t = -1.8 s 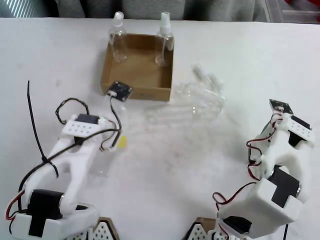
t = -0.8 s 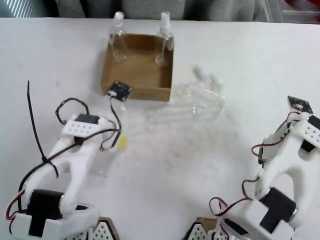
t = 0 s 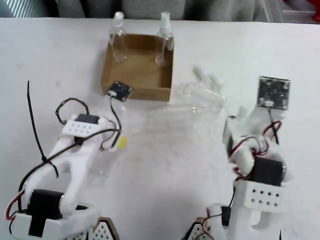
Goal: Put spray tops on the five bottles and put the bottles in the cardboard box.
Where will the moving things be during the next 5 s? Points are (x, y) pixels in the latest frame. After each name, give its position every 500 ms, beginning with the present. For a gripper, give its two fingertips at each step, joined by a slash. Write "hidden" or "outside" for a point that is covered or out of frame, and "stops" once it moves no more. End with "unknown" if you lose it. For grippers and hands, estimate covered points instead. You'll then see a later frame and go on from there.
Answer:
white spray top: (242, 114) (199, 83) (171, 82) (177, 76) (184, 69) (190, 63) (173, 62) (156, 61) (145, 54) (135, 46) (133, 47)
clear plastic bottle: (106, 154) (106, 154) (106, 154) (94, 141) (82, 128) (70, 115) (83, 115) (97, 116) (103, 117) (107, 118) (107, 119)
left gripper: (100, 143)/(122, 147) (100, 143)/(122, 147) (100, 143)/(122, 148) (85, 129)/(110, 133) (69, 116)/(99, 118) (54, 103)/(87, 103) (70, 101)/(101, 104) (87, 100)/(115, 105) (94, 101)/(121, 106) (98, 102)/(124, 108) (99, 102)/(125, 108)
right gripper: (235, 117)/(250, 118) (190, 79)/(206, 79) (161, 82)/(178, 81) (167, 74)/(185, 75) (173, 66)/(192, 68) (179, 58)/(199, 62) (162, 58)/(183, 61) (144, 58)/(168, 60) (133, 51)/(156, 51) (124, 43)/(145, 41) (122, 45)/(142, 42)

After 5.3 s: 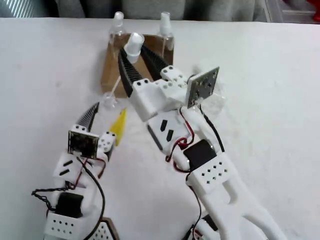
white spray top: (133, 49) (125, 53) (120, 68) (116, 84) (115, 89) (113, 86) (110, 82) (110, 83) (110, 87) (104, 84) (90, 68)
clear plastic bottle: (107, 119) (107, 119) (107, 119) (107, 119) (107, 119) (108, 119) (109, 119) (109, 119) (108, 119) (104, 114) (96, 98)
left gripper: (99, 102)/(126, 108) (99, 102)/(126, 109) (99, 102)/(126, 109) (100, 103)/(126, 110) (100, 103)/(126, 110) (99, 104)/(126, 110) (99, 104)/(126, 110) (99, 104)/(126, 110) (98, 103)/(125, 109) (93, 98)/(121, 103) (81, 80)/(112, 84)
right gripper: (122, 49)/(141, 44) (114, 53)/(133, 49) (109, 68)/(128, 64) (105, 83)/(124, 79) (104, 88)/(123, 85) (103, 94)/(121, 88) (103, 99)/(119, 91) (104, 100)/(119, 90) (111, 94)/(127, 85) (141, 82)/(157, 78) (162, 88)/(176, 88)

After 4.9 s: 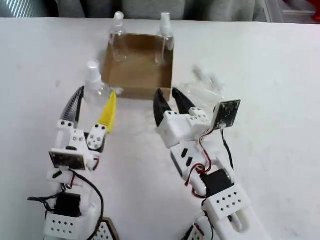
white spray top: (94, 75) (78, 42) (84, 10) (108, 11) (121, 14) (120, 19) (119, 20) (119, 20) (119, 21) (119, 25) (117, 31)
clear plastic bottle: (98, 104) (89, 76) (95, 46) (111, 43) (119, 46) (119, 49) (119, 50) (118, 50) (118, 51) (117, 54) (115, 59)
cardboard box: (138, 67) (138, 67) (138, 67) (138, 67) (138, 67) (138, 67) (138, 67) (138, 67) (137, 67) (135, 67) (131, 69)
clear bottle with spray top: (118, 39) (118, 39) (118, 39) (118, 39) (118, 39) (117, 36) (116, 34) (116, 32) (116, 32) (112, 35) (104, 40)
clear bottle with spray top: (164, 41) (164, 41) (164, 41) (164, 41) (164, 41) (164, 41) (164, 41) (163, 41) (163, 41) (160, 40) (151, 39)
left gripper: (84, 86)/(114, 90) (69, 56)/(105, 60) (74, 23)/(110, 28) (98, 22)/(127, 27) (110, 26)/(135, 32) (111, 30)/(134, 34) (111, 32)/(133, 35) (110, 32)/(133, 35) (110, 33)/(133, 36) (109, 37)/(132, 40) (107, 43)/(130, 46)
right gripper: (159, 89)/(174, 88) (172, 88)/(186, 89) (177, 88)/(191, 89) stops

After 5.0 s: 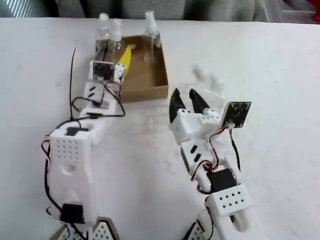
white spray top: (117, 31) (117, 30) (122, 25) (119, 31) (115, 38) (114, 38) (115, 40) (113, 45) stops
clear plastic bottle: (115, 59) (115, 58) (120, 55) (117, 59) (114, 64) (111, 64) (113, 64) (114, 67) stops
left gripper: (107, 43)/(130, 46) (107, 43)/(130, 46) (112, 38)/(135, 42) (108, 41)/(135, 45) (104, 43)/(134, 49) (101, 46)/(134, 52) (99, 47)/(133, 52) (96, 44)/(130, 51) (89, 49)/(128, 56) (80, 67)/(122, 74) (78, 94)/(112, 100)
right gripper: (177, 88)/(191, 89) (177, 88)/(191, 89) (177, 88)/(191, 89) (177, 88)/(191, 89) (177, 88)/(191, 89) (177, 88)/(191, 89) (176, 89)/(191, 89) (176, 89)/(191, 89) (176, 89)/(191, 89) (177, 91)/(192, 90) (181, 96)/(197, 96)

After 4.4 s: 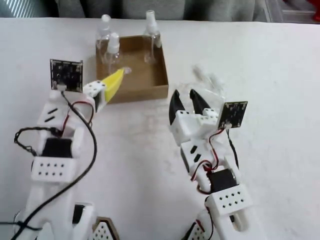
clear plastic bottle: (174, 115) (174, 115) (174, 115) (174, 115) (174, 115) (174, 115) (174, 116) (168, 128) (160, 142) (151, 155) (149, 157)
left gripper: (80, 62)/(124, 69) (78, 89)/(114, 95) (77, 115)/(104, 121) (76, 132)/(99, 137) (75, 133)/(99, 139) stops
right gripper: (176, 89)/(191, 89) (180, 95)/(196, 95) (184, 101)/(202, 101) (188, 107)/(206, 105) (190, 111)/(207, 108) (191, 110)/(207, 107) (192, 111)/(206, 108) (181, 119)/(195, 115) (165, 128)/(180, 122) (150, 137)/(166, 129) (149, 136)/(165, 129)

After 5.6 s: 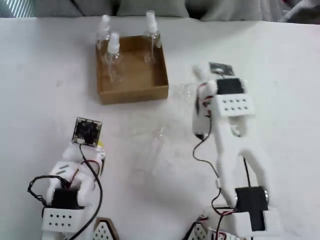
left gripper: (77, 134)/(100, 141) (66, 125)/(93, 128) (93, 124)/(118, 130) (119, 124)/(142, 132) (142, 123)/(164, 133) (142, 128)/(171, 139) (139, 127)/(173, 140) (139, 134)/(172, 146) (141, 134)/(169, 145) (140, 138)/(168, 149) (139, 141)/(166, 153)
right gripper: (201, 138)/(219, 136) (224, 160)/(241, 161) (227, 160)/(243, 163) (230, 161)/(246, 164) (233, 162)/(247, 166) (230, 161)/(245, 164) stops

